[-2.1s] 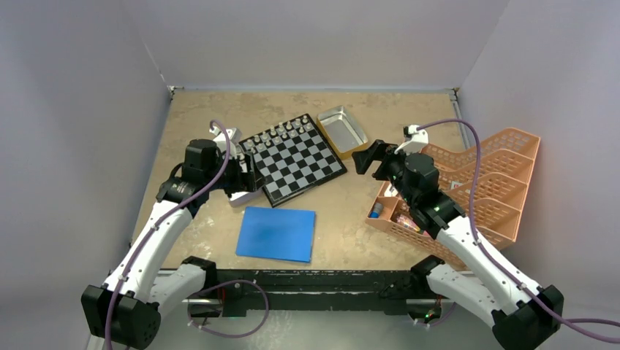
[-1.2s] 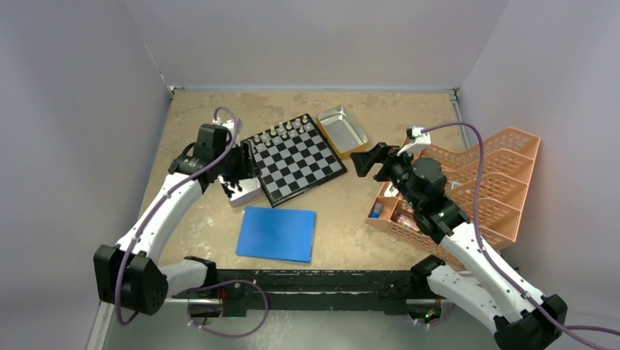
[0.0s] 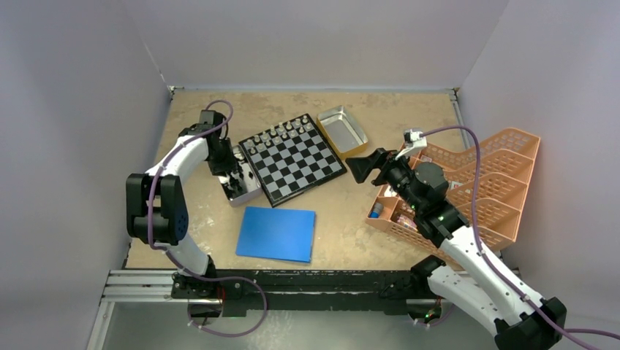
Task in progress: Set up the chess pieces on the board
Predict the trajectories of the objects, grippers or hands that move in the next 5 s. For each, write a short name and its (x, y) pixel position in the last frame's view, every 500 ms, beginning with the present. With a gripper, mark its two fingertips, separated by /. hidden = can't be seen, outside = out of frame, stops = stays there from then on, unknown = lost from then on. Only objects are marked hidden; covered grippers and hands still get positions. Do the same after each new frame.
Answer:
black chess piece: (233, 179) (233, 179) (233, 179) (233, 179) (233, 174) (242, 171) (263, 177) hidden hidden (293, 185) (293, 185)
robot's left gripper: (227, 174)/(235, 172) (228, 176)/(234, 174) (228, 176)/(233, 175) (228, 177)/(231, 176) (226, 171)/(229, 170) (253, 172)/(255, 172) (275, 180)/(277, 180) (286, 180)/(288, 181) (290, 187)/(292, 188) stops

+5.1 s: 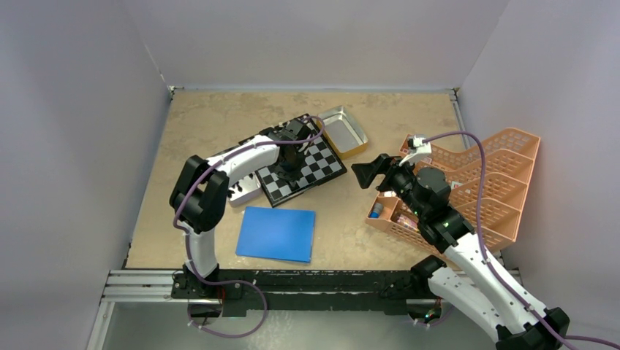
robot's left gripper: (292, 184)/(294, 184) (291, 184)/(295, 185) (291, 186)/(297, 188) (292, 185)/(298, 187) (292, 185)/(298, 186) (294, 184)/(300, 186) (291, 181)/(300, 183) (275, 159)/(284, 160) (227, 157)/(233, 156) (230, 178)/(236, 177) (229, 181)/(236, 180)

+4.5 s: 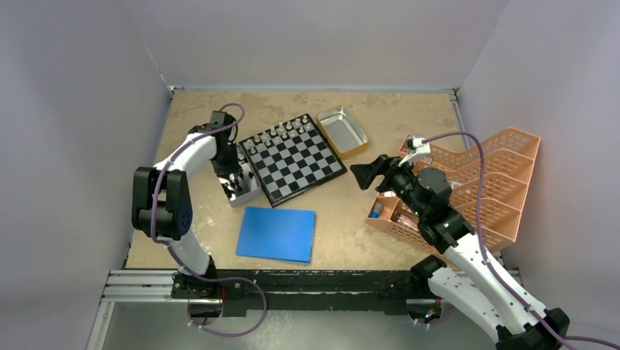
black chess piece: (237, 183) (237, 183) (237, 183) (237, 181) (235, 173) (250, 179) (267, 189) (276, 193) stops
robot's left gripper: (230, 178)/(236, 177) (229, 181)/(236, 180) (229, 182)/(235, 181) (230, 180)/(233, 180) (234, 169)/(237, 169) (258, 174)/(261, 174) (274, 194)/(277, 194) (274, 195)/(277, 195) (274, 194)/(277, 194) stops

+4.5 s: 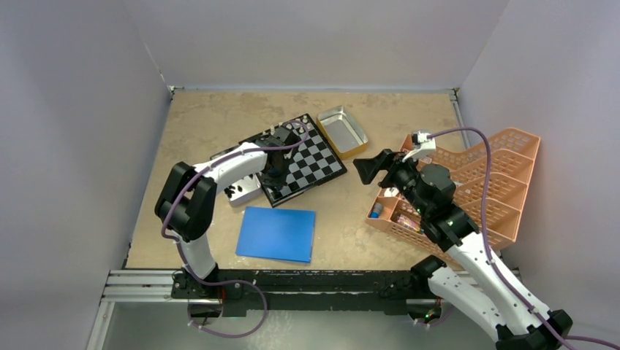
robot's left gripper: (275, 189)/(278, 189) (275, 189)/(278, 190) (274, 191)/(279, 192) (274, 192)/(278, 193) (274, 186)/(281, 187) (254, 163)/(260, 163) (234, 161)/(240, 160) (239, 170)/(244, 170) (239, 174)/(243, 173) stops

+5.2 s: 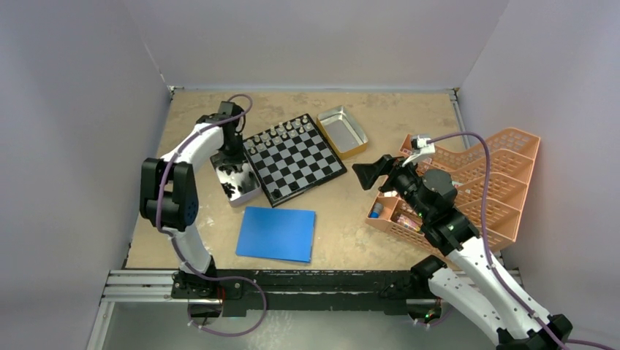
black chess pawn: (239, 169) (252, 174) (265, 178) (271, 182) stops
robot's left gripper: (236, 169)/(239, 168) (258, 166)/(261, 166) (272, 178)/(275, 178) (272, 184)/(275, 184) (271, 188)/(274, 188) (271, 187)/(274, 188) (270, 187)/(273, 187) (271, 184)/(275, 185) (269, 180)/(274, 181) (253, 164)/(258, 164) (242, 165)/(245, 163)

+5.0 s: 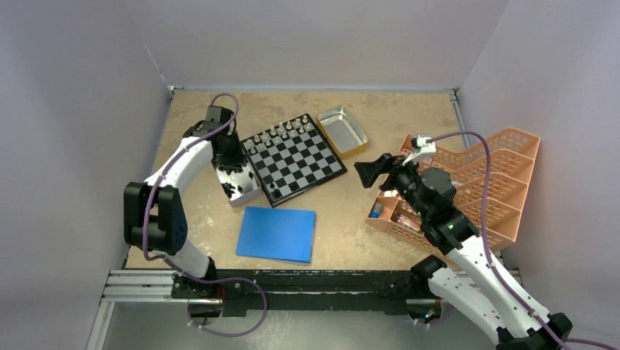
black chess pawn: (250, 175) (250, 175) (250, 175) (248, 175) (245, 176) (244, 176) (243, 175) (244, 173) (250, 169) (268, 169) (281, 177)
robot's left gripper: (242, 165)/(245, 164) (243, 172)/(247, 170) (247, 172)/(250, 170) (247, 174)/(251, 172) (243, 177)/(246, 175) (240, 171)/(244, 169) (241, 175)/(244, 174) (241, 175)/(243, 174) (250, 167)/(253, 167) (271, 168)/(274, 168) (281, 178)/(283, 178)

